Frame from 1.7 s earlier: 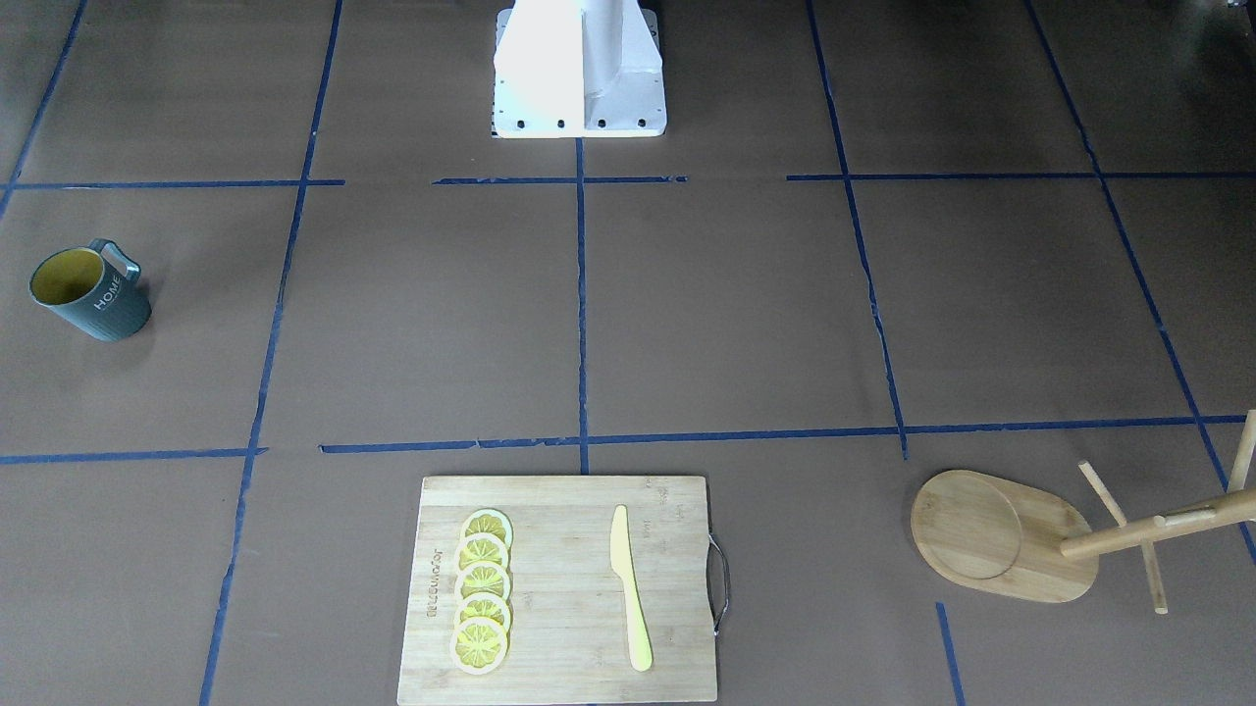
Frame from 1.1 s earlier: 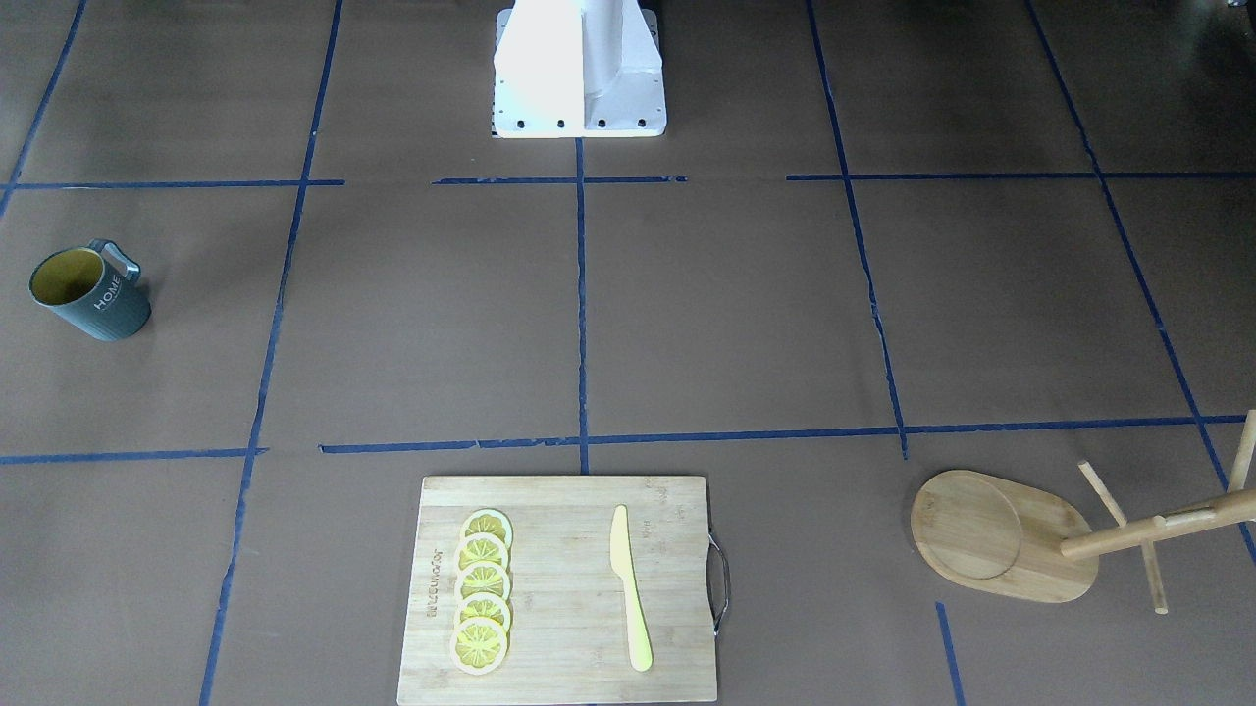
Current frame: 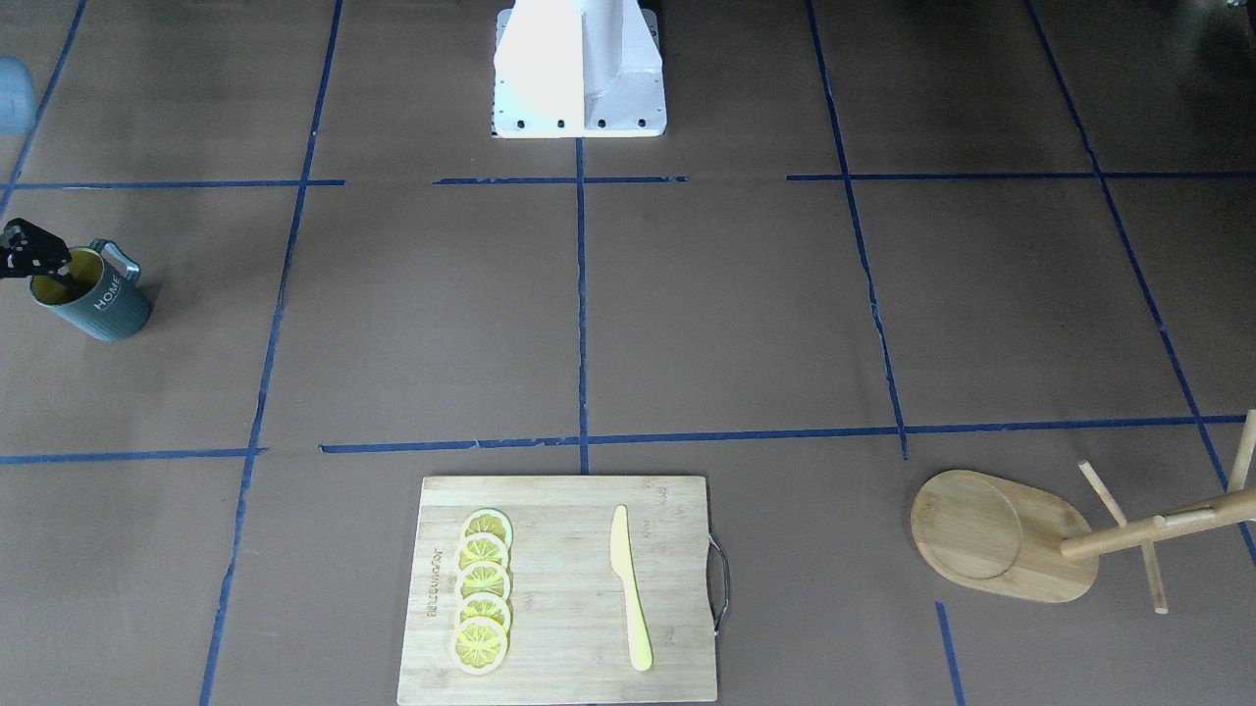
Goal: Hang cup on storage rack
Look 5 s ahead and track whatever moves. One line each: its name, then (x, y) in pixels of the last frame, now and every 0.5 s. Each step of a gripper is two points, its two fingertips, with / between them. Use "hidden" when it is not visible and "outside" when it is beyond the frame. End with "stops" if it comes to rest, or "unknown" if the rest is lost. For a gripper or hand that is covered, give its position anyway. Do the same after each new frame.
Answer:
blue mug with yellow interior: (92, 292) (95, 295) (98, 298) (101, 300) (104, 301) (212, 298) (405, 291) (506, 288) (544, 287) (579, 287) (584, 291)
robot's right gripper: (67, 276)/outside (81, 278)/(7, 312) (85, 285)/(23, 315) (54, 308)/(49, 310) (62, 306)/(57, 307) (172, 295)/(168, 295) (383, 286)/(379, 287) (508, 282)/(504, 282) (533, 279)/(530, 279) (552, 293)/(548, 292) (569, 294)/(545, 293)

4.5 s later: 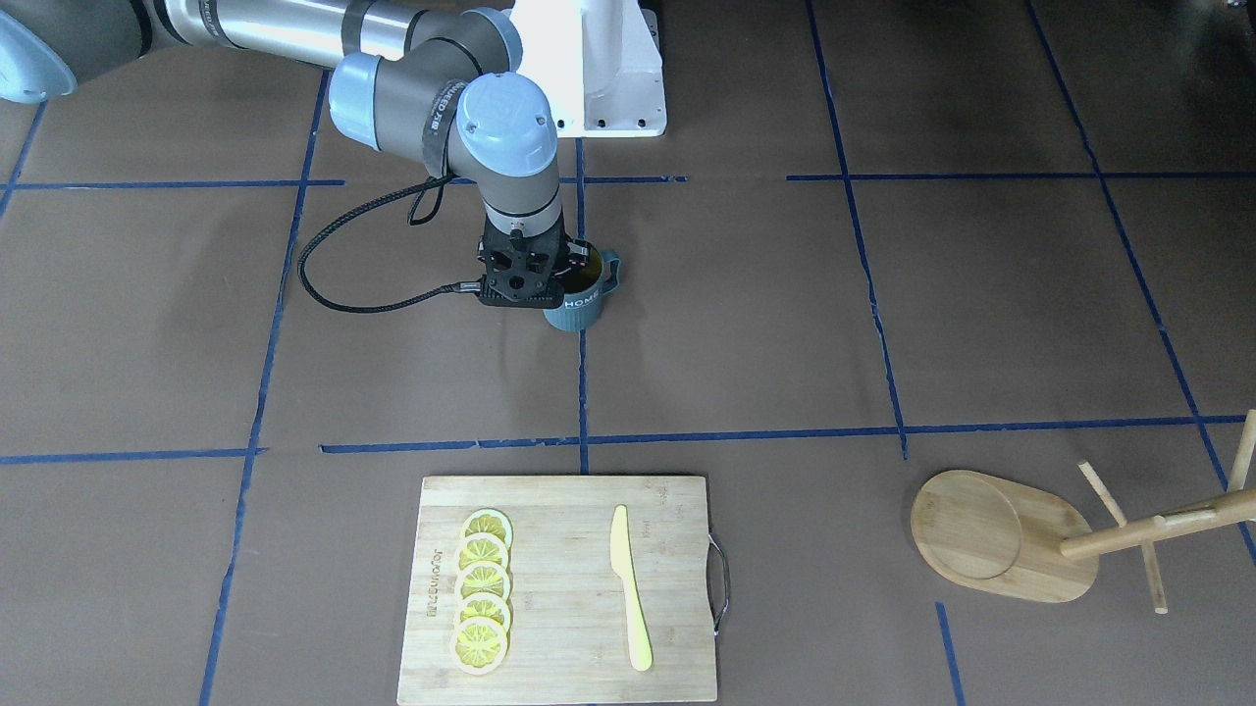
robot's left gripper: outside outside outside outside outside outside outside (1195, 329)/(1118, 284) (938, 333)/(887, 274) (801, 327)/(756, 269) (712, 307)/(673, 256)
robot's right gripper: (551, 292)/(548, 292) (567, 294)/(546, 294) (588, 280)/(516, 281) (452, 311)/(368, 319) (153, 332)/(53, 355) outside outside stops

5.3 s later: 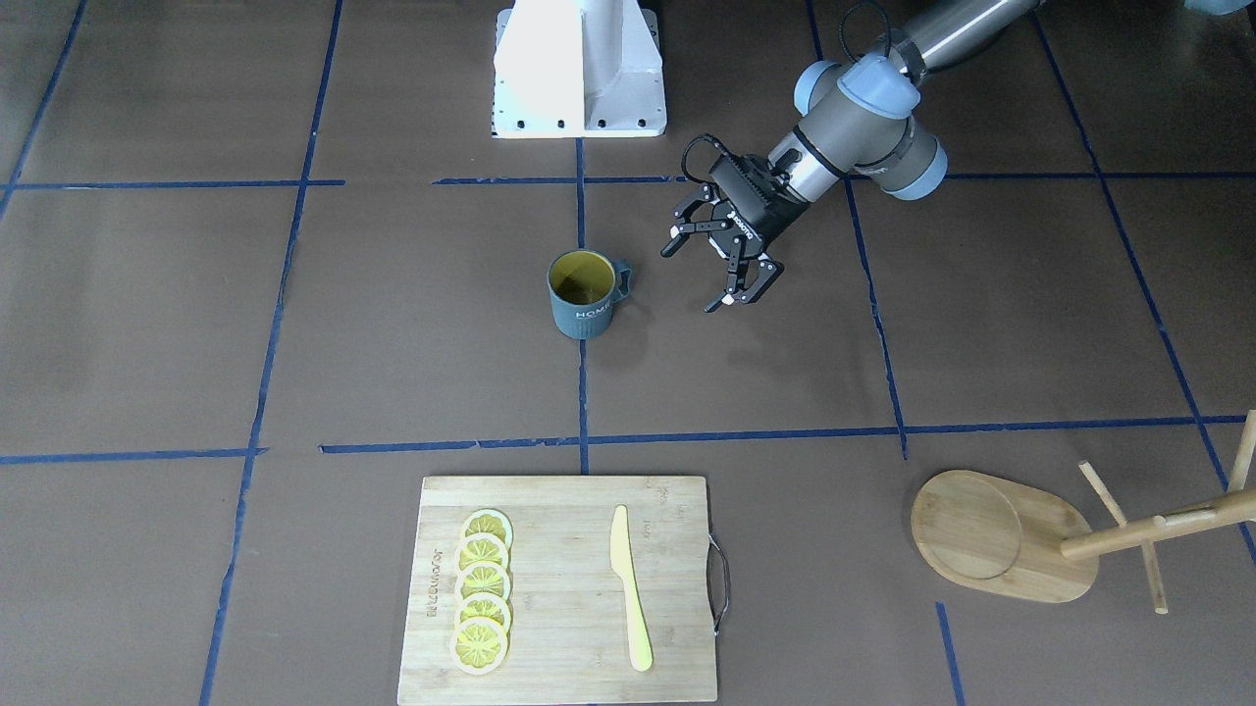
blue mug with yellow interior: (587, 294) (587, 294) (587, 294) (587, 294) (580, 289) (571, 281) (594, 295) (659, 339) (725, 383) (842, 444) (987, 516)
robot's left gripper: (680, 295)/(644, 244) (650, 293)/(615, 245) (637, 293)/(599, 244) (625, 299)/(589, 252) (617, 298)/(597, 273) (603, 286)/(594, 275) (596, 274)/(585, 261) (622, 293)/(609, 281) (684, 324)/(677, 317) (800, 376)/(807, 377) (982, 461)/(1005, 470)

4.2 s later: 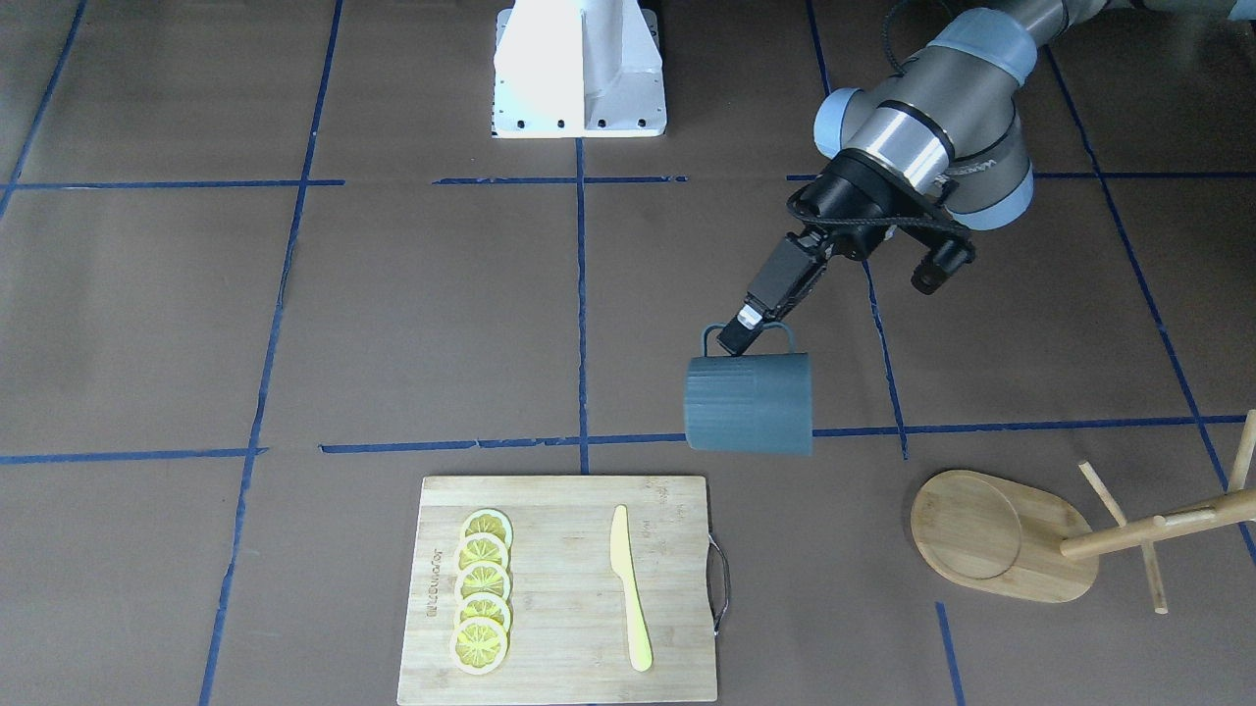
blue mug with yellow interior: (748, 398) (893, 469) (1038, 541) (1113, 563) (1118, 536) (1127, 527) (1140, 524) (1152, 522) (1153, 529) stops
robot's left gripper: (723, 343)/(721, 339) (849, 397)/(862, 401) (1039, 493)/(1065, 503) (1080, 518)/(1109, 529) (1092, 484)/(1120, 494) (1109, 471)/(1136, 480) (1123, 470)/(1150, 479) (1132, 469)/(1158, 477) (1134, 472)/(1160, 480) (1119, 467)/(1173, 485) (1098, 449)/(1209, 484)

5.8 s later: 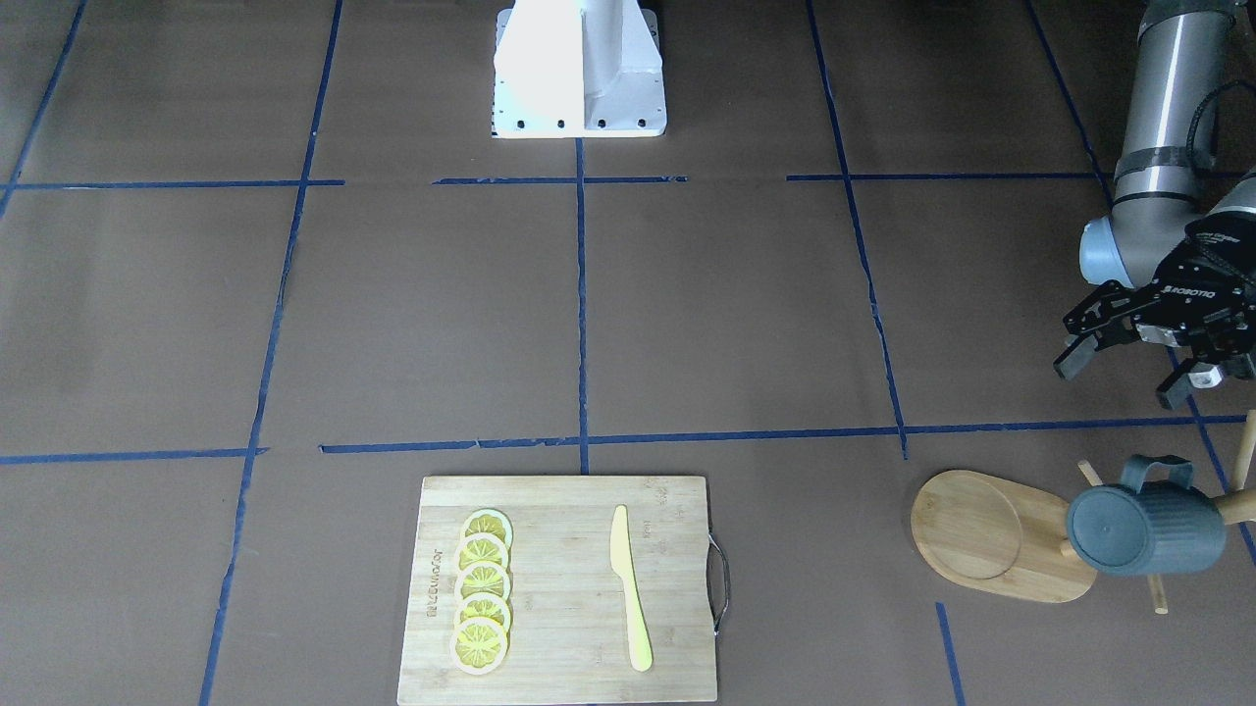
robot's left gripper: (1062, 375)/(1161, 402) (1062, 366)/(1096, 367) (1091, 388)/(1077, 366) (1136, 401)/(1089, 371) (1233, 421)/(1162, 388) outside/(1241, 394) outside outside outside outside outside

